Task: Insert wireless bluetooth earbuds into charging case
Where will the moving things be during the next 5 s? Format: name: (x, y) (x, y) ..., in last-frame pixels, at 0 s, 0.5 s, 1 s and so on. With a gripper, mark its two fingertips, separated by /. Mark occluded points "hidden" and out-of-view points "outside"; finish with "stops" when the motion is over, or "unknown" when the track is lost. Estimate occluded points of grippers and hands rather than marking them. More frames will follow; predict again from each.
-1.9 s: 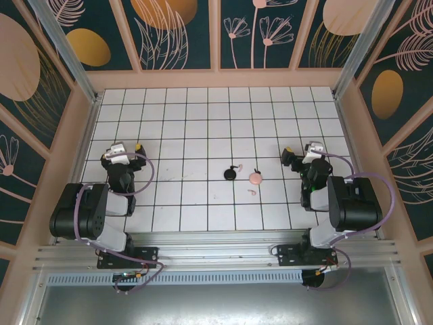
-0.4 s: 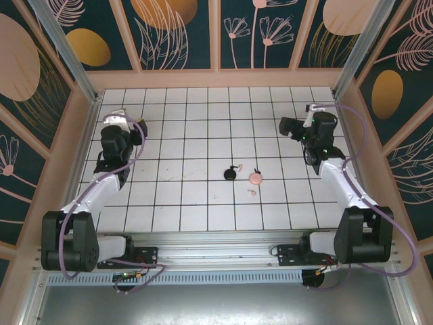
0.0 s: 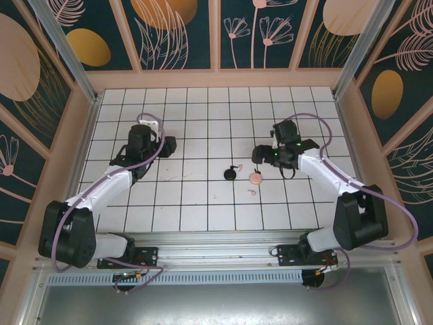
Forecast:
pink charging case: (255, 178) (255, 178) (254, 177) (253, 175) (252, 173) (242, 158) (236, 147) (232, 142) (228, 138) (223, 137) (215, 139)
robot's left gripper: (159, 139)/(172, 138) (164, 147)/(177, 146) (164, 148)/(177, 148) (164, 149)/(177, 148) (167, 145)/(178, 145) (177, 141)/(187, 144) (190, 141)/(200, 147) (191, 140)/(202, 147) (193, 141)/(203, 148) (192, 141)/(203, 149) (196, 142)/(206, 150)
robot's right gripper: (255, 157)/(275, 159) (248, 171)/(264, 172) (248, 176)/(262, 176) (250, 177)/(260, 177) (246, 169)/(256, 170) (238, 153)/(245, 156) (233, 140)/(238, 145) (232, 134)/(236, 140) (228, 131)/(231, 136) (226, 129)/(228, 135) (215, 137)/(217, 143)

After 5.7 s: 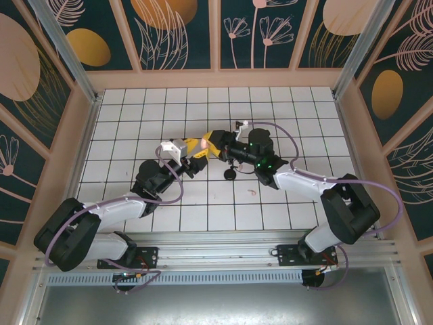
pink charging case: (204, 143) (203, 143) (208, 147) (212, 156) (213, 161) (213, 164) stops
robot's left gripper: (198, 140)/(208, 149) (200, 142)/(204, 144) (204, 147)/(207, 151) (210, 155)/(213, 160) (211, 160)/(213, 165) stops
robot's right gripper: (204, 137)/(207, 142) (202, 137)/(204, 142) (222, 126)/(229, 129) (223, 139)/(232, 129) (225, 154)/(228, 139) (225, 158)/(223, 143) (224, 157)/(221, 143) (218, 155)/(214, 141) (220, 165)/(215, 152) (218, 167)/(214, 156) (217, 166)/(214, 159)

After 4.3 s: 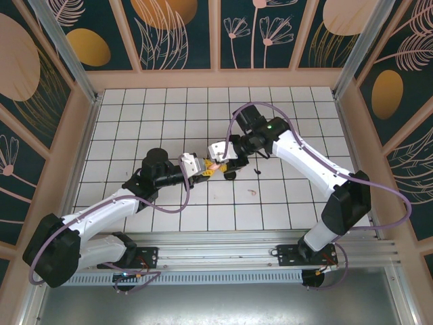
robot's left gripper: (213, 165)/(214, 169) (213, 164)/(214, 168) (210, 156)/(215, 170) (209, 154)/(216, 170) (211, 156)/(216, 169) (212, 159)/(215, 166) (213, 160)/(214, 164) (213, 161)/(215, 166) (211, 167)/(213, 170) (208, 165)/(210, 168) (207, 164)/(209, 167)
robot's right gripper: (218, 167)/(213, 155) (218, 167)/(213, 157) (216, 165)/(214, 161) (223, 161)/(222, 157) (220, 163)/(219, 158) (219, 163)/(218, 158) (220, 160)/(218, 150) (221, 151)/(221, 140) (231, 140)/(235, 133) (245, 156)/(252, 157) (239, 163)/(246, 164)

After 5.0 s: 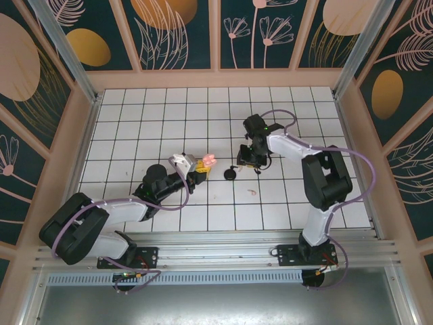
pink charging case: (209, 160) (208, 161) (208, 160) (208, 161) (207, 161) (208, 161) (215, 158) (222, 155) stops
robot's left gripper: (207, 164)/(209, 167) (206, 165)/(208, 167) (206, 164)/(208, 167) (206, 164)/(208, 167) (205, 165)/(207, 167) (206, 165)/(208, 168) (211, 167)/(213, 170) (220, 159)/(222, 161) stops
robot's right gripper: (239, 163)/(246, 164) (236, 162)/(242, 162) (235, 164)/(241, 165) (236, 165)/(242, 165) (238, 166)/(243, 166) (240, 166)/(244, 166) (240, 154)/(243, 154) (233, 139)/(236, 138) (224, 142)/(227, 141) (221, 145)/(224, 144) (220, 147)/(223, 146)

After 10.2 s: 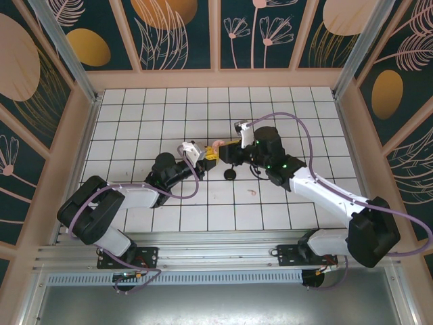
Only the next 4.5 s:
robot's right gripper: (217, 147)/(224, 143) (223, 144)/(228, 141) (222, 150)/(224, 149) (220, 149)/(221, 149) (219, 150)/(220, 149) (217, 149)/(219, 148) (234, 169)/(238, 169) (238, 195)/(244, 198) (242, 195)/(249, 198) (245, 194)/(252, 197)

